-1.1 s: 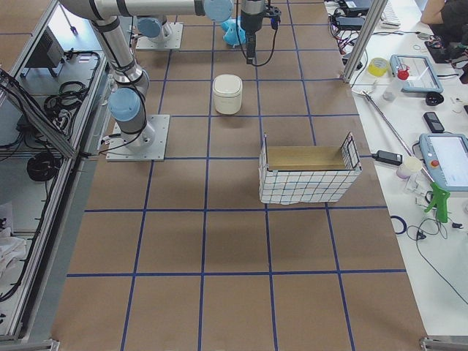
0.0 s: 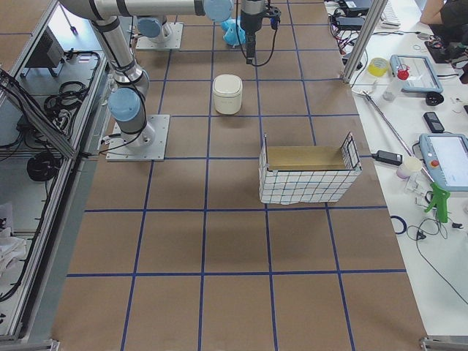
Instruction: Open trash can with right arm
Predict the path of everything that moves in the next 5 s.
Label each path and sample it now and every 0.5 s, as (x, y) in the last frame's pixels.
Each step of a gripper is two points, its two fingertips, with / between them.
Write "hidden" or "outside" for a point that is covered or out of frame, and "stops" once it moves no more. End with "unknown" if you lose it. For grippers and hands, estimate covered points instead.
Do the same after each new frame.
cream trash can lid: (227, 83) (227, 83) (227, 83) (227, 83) (227, 83) (227, 83) (227, 83) (227, 83) (227, 81) (227, 77) (227, 73)
robot gripper: (249, 64)/(249, 62) (249, 64)/(249, 62) (248, 62)/(248, 60) (241, 67)/(241, 65) (234, 74)/(234, 73) (227, 81)/(227, 80) (228, 84)/(228, 83) (228, 87)/(228, 86) (232, 84)/(232, 82) (240, 74)/(240, 72) (249, 64)/(249, 63)

